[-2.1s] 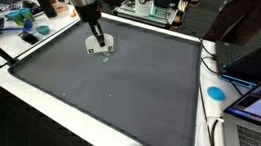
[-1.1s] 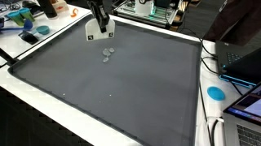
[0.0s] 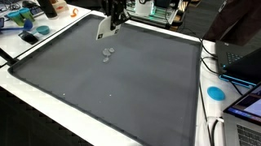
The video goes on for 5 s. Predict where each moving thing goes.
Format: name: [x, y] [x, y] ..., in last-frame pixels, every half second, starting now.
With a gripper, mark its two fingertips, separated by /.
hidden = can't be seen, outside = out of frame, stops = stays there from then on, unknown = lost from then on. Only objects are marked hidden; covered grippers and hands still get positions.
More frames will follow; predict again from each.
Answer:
white scraper with black markers: [108, 28] [112, 35] [115, 39] [117, 42] [118, 45] [119, 46] [118, 46] [113, 46] [107, 45] [105, 43] [104, 41]
gripper: [111, 29]/[111, 29] [115, 34]/[115, 35] [118, 38]/[119, 38] [120, 40]/[121, 40] [122, 41]/[122, 42] [122, 43]/[123, 44] [122, 44]/[123, 45] [118, 46]/[119, 46] [110, 45]/[111, 45] [106, 42]/[106, 43] [106, 42]/[107, 43]

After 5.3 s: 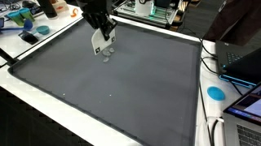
white scraper with black markers: [104, 40] [98, 35] [93, 33] [89, 33] [83, 34] [81, 35] [87, 38] [90, 38] [92, 35] [96, 30] [101, 25]
gripper: [105, 39]/[106, 39] [101, 34]/[101, 35] [96, 33]/[96, 33] [93, 32]/[93, 32] [86, 34]/[87, 34] [85, 36]/[85, 36] [90, 39]/[90, 39] [94, 38]/[94, 38] [95, 35]/[95, 35] [96, 32]/[96, 32] [103, 26]/[104, 26]

